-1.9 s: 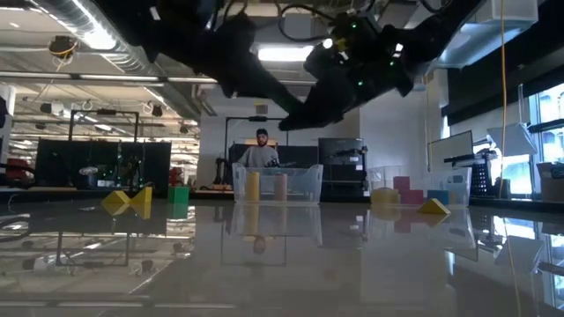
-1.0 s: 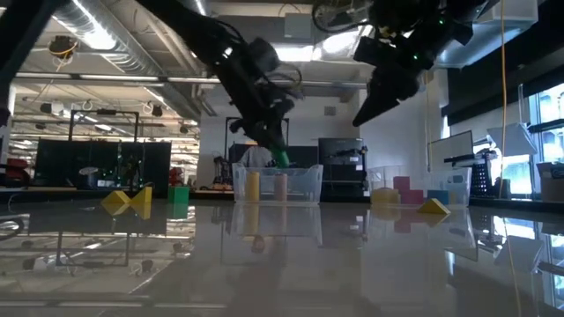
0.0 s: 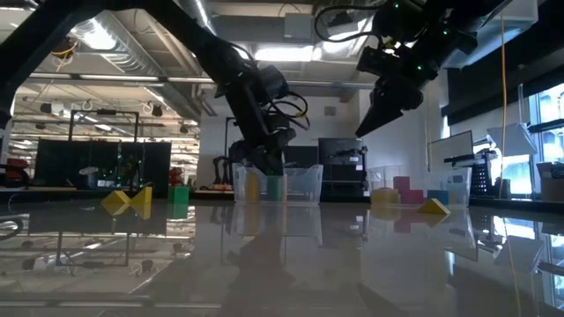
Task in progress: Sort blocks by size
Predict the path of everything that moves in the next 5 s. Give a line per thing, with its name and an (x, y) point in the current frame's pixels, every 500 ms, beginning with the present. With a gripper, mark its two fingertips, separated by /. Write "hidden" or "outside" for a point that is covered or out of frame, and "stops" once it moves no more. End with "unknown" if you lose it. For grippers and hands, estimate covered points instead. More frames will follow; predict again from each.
robot's left gripper: (272, 175)/(281, 176) (277, 142)/(285, 141) (262, 112)/(270, 110) (259, 117)/(268, 115) (262, 115)/(270, 113) (262, 115)/(269, 113) (261, 115)/(269, 114) (263, 114)/(271, 112) (264, 113)/(271, 112) (267, 110)/(274, 109) (267, 100)/(274, 98)
robot's right gripper: (358, 135)/(358, 135) (371, 118)/(371, 118) (409, 87)/(409, 88) (544, 103)/(539, 112) outside outside outside outside outside outside outside/(550, 159)

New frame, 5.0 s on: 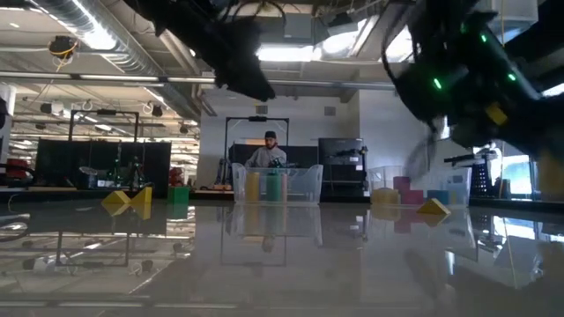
yellow cylinder block: hidden hidden (301, 152) (299, 173) (296, 194) stops
robot's left gripper: (267, 100)/(274, 98) (246, 99)/(251, 97) (210, 119)/(216, 114) (214, 114)/(218, 108) (214, 114)/(218, 109) (222, 103)/(226, 97) (231, 90)/(235, 84) stops
robot's right gripper: outside/(550, 159) (387, 138)/(385, 136) (299, 127)/(304, 127) (302, 161)/(309, 160) (303, 141)/(312, 140) (353, 95)/(356, 96) (468, 93)/(461, 100) (540, 119)/(521, 121) outside outside outside

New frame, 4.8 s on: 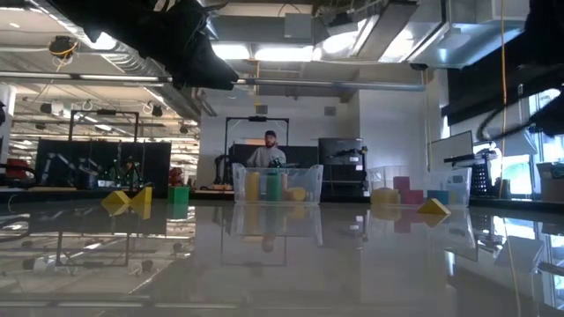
red cylinder block: hidden hidden (351, 107) (320, 111) (301, 151) (298, 195) stops
green cube block: (178, 195) (178, 195) (178, 195) (178, 195) (178, 195) (178, 195) (178, 195) (178, 195) (184, 186) (198, 164) (253, 87)
robot's left gripper: (233, 86)/(237, 80) (233, 86)/(237, 80) (233, 86)/(237, 81) (230, 91)/(234, 85) (228, 96)/(233, 89) (212, 112)/(219, 107) (179, 155)/(185, 156) (176, 190)/(175, 196) (181, 201)/(180, 204) (201, 174)/(202, 174) (265, 96)/(266, 91)
robot's right gripper: outside outside (434, 121)/(429, 120) (319, 110)/(324, 111) (299, 142)/(307, 143) (300, 109)/(312, 112) (357, 103)/(355, 110) (372, 141)/(370, 146) (372, 141)/(371, 148) (364, 135)/(364, 142) (315, 71)/(316, 79)

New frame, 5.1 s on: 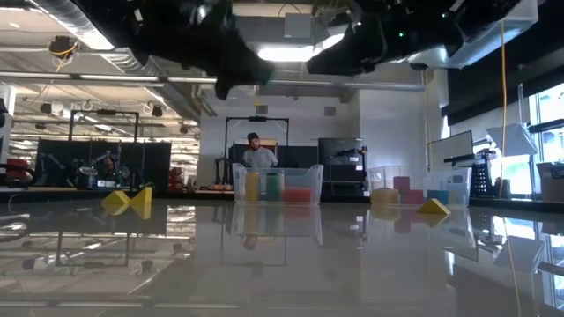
green cube block: (264, 71) (279, 33) hidden hidden hidden hidden hidden hidden hidden hidden hidden
robot's left gripper: (272, 79)/(273, 72) (286, 36)/(287, 27) (293, 24)/(292, 13) (295, 16)/(294, 5) (295, 15)/(295, 4) (295, 16)/(295, 5) (295, 16)/(295, 4) (293, 20)/outside (264, 50)/(265, 31) (252, 76)/(255, 61) (252, 75)/(254, 60)
robot's right gripper: (308, 66)/(309, 72) (291, 45)/(297, 40) (285, 35)/(292, 24) (282, 21)/(287, 11) (282, 7)/(286, 12) (280, 8)/(282, 18) (281, 14)/(282, 18) (281, 17)/(282, 20) outside outside outside

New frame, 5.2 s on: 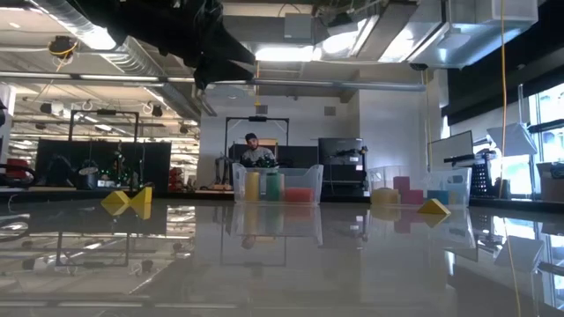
yellow triangular block: (142, 196) (142, 196) (142, 196) (142, 196) (142, 196) (144, 189) (186, 141) (264, 12) hidden hidden hidden
robot's left gripper: (252, 76)/(254, 61) (250, 79)/(252, 66) (191, 145)/(201, 137) (144, 174)/(151, 180) (147, 192)/(141, 199) (137, 203)/(134, 206) (188, 147)/(187, 145) (268, 16)/(264, 6) outside outside outside
robot's right gripper: outside outside outside outside outside outside outside outside/(426, 39) outside outside outside

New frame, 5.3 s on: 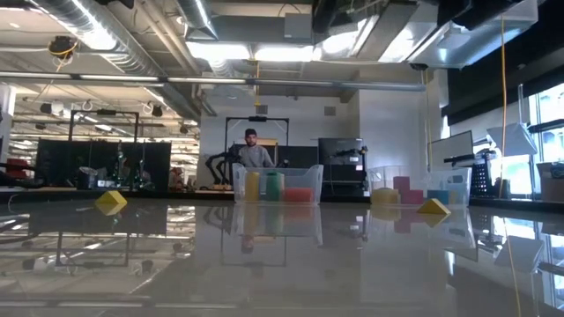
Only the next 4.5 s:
robot's left gripper: outside outside outside (177, 78)/(173, 62) (150, 112)/(158, 103) (151, 123)/(161, 118) (139, 130)/(149, 128) (124, 149)/(139, 156) (119, 180)/(111, 188) (112, 200)/(105, 206)

